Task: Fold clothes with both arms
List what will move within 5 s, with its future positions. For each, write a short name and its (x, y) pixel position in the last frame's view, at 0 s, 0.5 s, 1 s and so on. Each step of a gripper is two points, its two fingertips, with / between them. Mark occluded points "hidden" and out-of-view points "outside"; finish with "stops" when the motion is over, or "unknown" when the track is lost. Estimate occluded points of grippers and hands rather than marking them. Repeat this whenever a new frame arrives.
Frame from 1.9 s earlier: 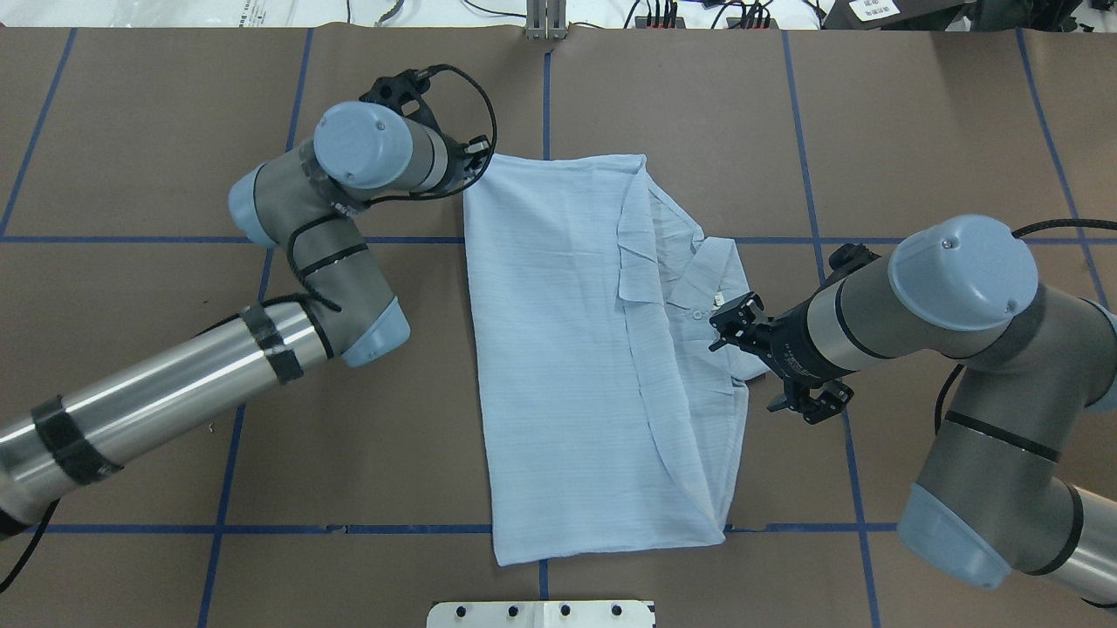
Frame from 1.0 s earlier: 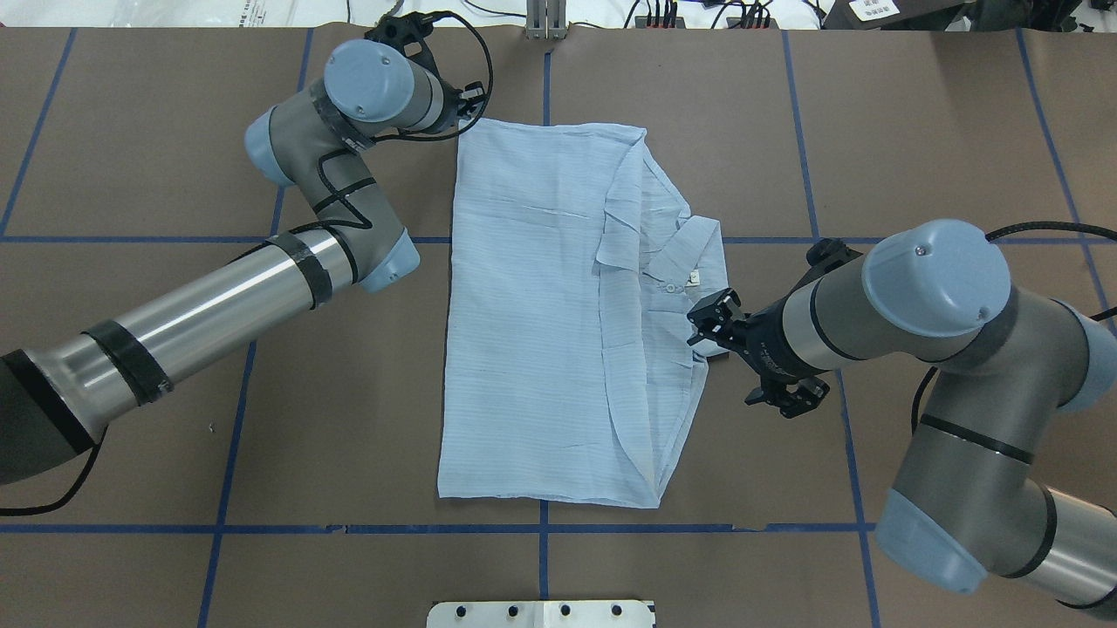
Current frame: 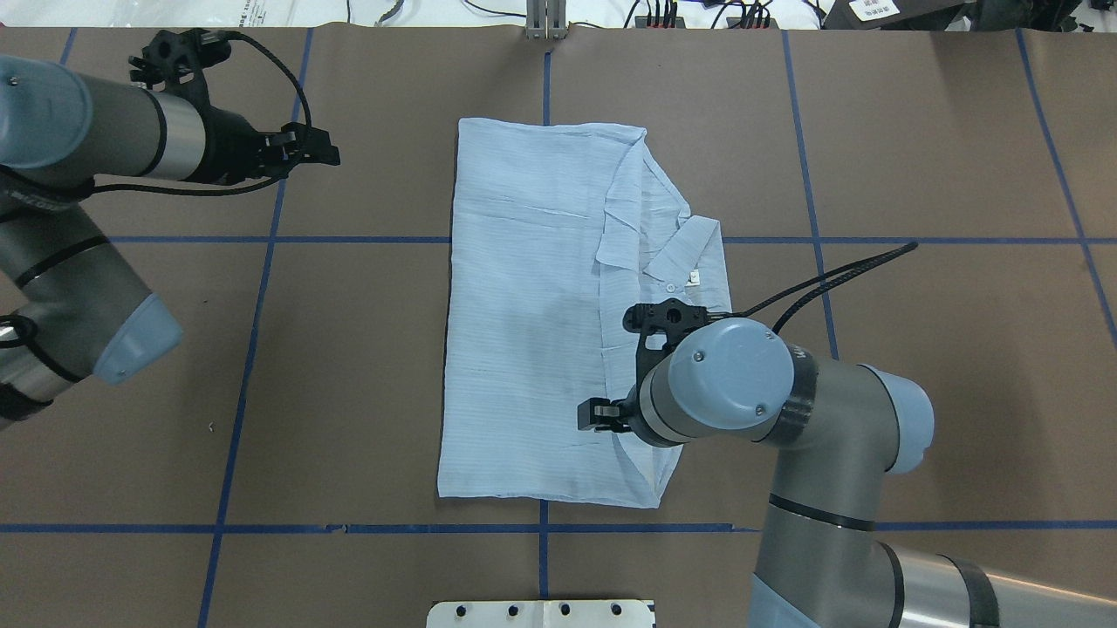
robot's left gripper: (294, 167)/(342, 156) (258, 186)/(310, 174) (258, 190)/(311, 178) (264, 189)/(317, 176) (266, 189)/(319, 176) (264, 190)/(317, 177) (264, 191)/(317, 177) (265, 191)/(318, 177) (267, 190)/(320, 175) stops
robot's right gripper: (601, 425)/(670, 425) (610, 450)/(671, 425) (651, 448)/(711, 419) (707, 446)/(768, 414) (709, 436)/(772, 403) (667, 409)/(729, 378) (643, 386)/(702, 357) (665, 368)/(722, 338) (729, 347)/(786, 313) (719, 351)/(785, 333) (639, 387)/(705, 415)

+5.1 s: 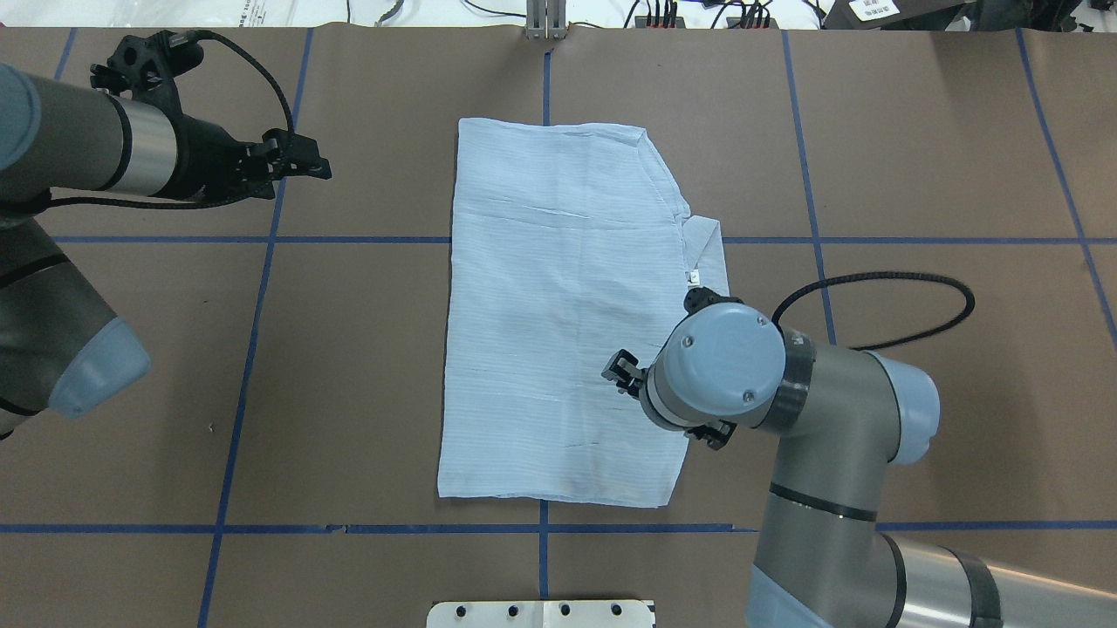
robot's left gripper: (276, 189)/(328, 172) (283, 186)/(336, 169) (289, 183)/(341, 165) (290, 181)/(343, 164) (290, 181)/(343, 164) (292, 183)/(345, 165) (376, 283)/(422, 258) (434, 426)/(471, 399) (438, 499)/(475, 473) stops
robot's right gripper: (631, 389)/(692, 424) (613, 413)/(646, 473) (626, 436)/(655, 498) (634, 449)/(664, 510) (631, 458)/(659, 513) (642, 473)/(644, 478) (643, 462)/(643, 463) (643, 464)/(643, 465) stops

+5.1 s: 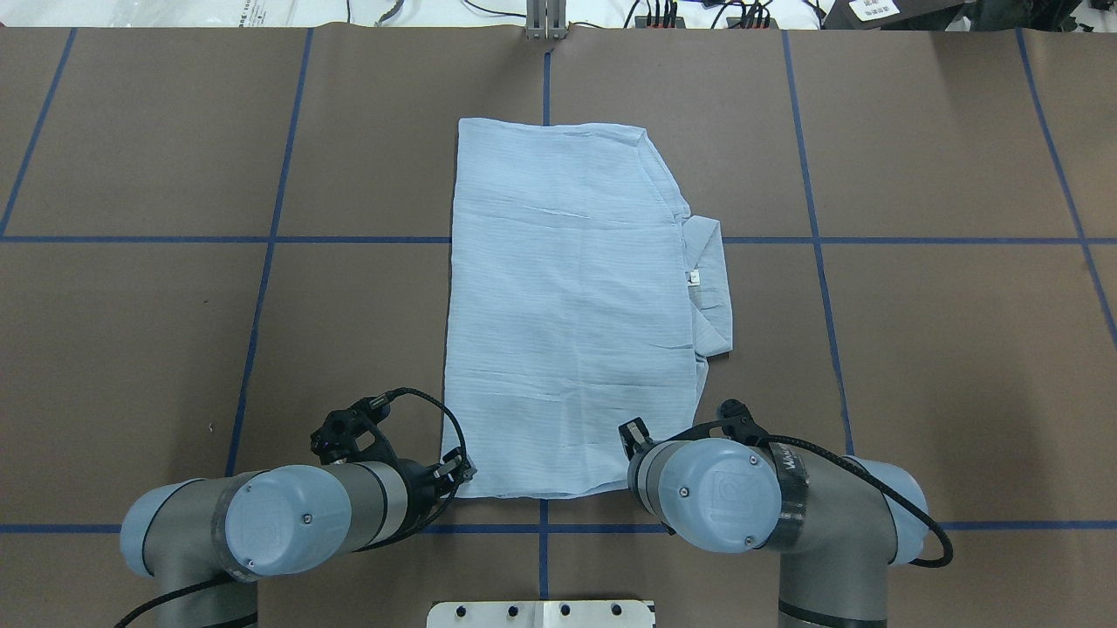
light blue shirt: (571, 312) (571, 312) (575, 316) (579, 345) (578, 314) (577, 294) (574, 280) (572, 271) (572, 263) stops
robot's left gripper: (431, 496)/(468, 472) (453, 479)/(454, 478) (468, 478)/(468, 478) (461, 473)/(461, 472) (463, 351)/(463, 350) (470, 263)/(470, 263) (474, 198)/(474, 198) (467, 172)/(467, 172) (465, 164)/(470, 161) (426, 135)/(461, 116) (353, 129)/(392, 121)
robot's right gripper: (640, 471)/(640, 471) (640, 471)/(641, 472) (645, 487)/(645, 487) (667, 486)/(667, 487) (654, 365)/(654, 366) (641, 262)/(641, 263) (629, 214)/(629, 215) (635, 198)/(635, 198) (634, 187)/(641, 195) (649, 137)/(684, 171) (707, 136)/(760, 166)

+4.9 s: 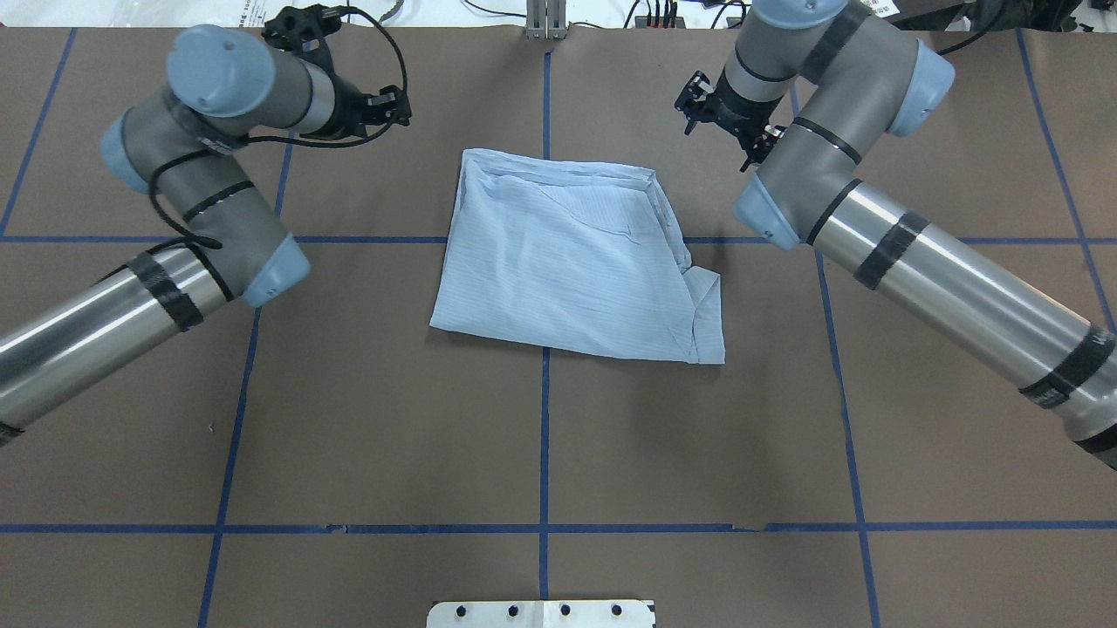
robot's left gripper: (374, 129)/(412, 118) (206, 142)/(258, 148) outside/(53, 187) outside outside outside outside outside stops
robot's right gripper: (695, 134)/(746, 167) (832, 146)/(894, 159) (998, 167)/(1063, 166) outside outside stops

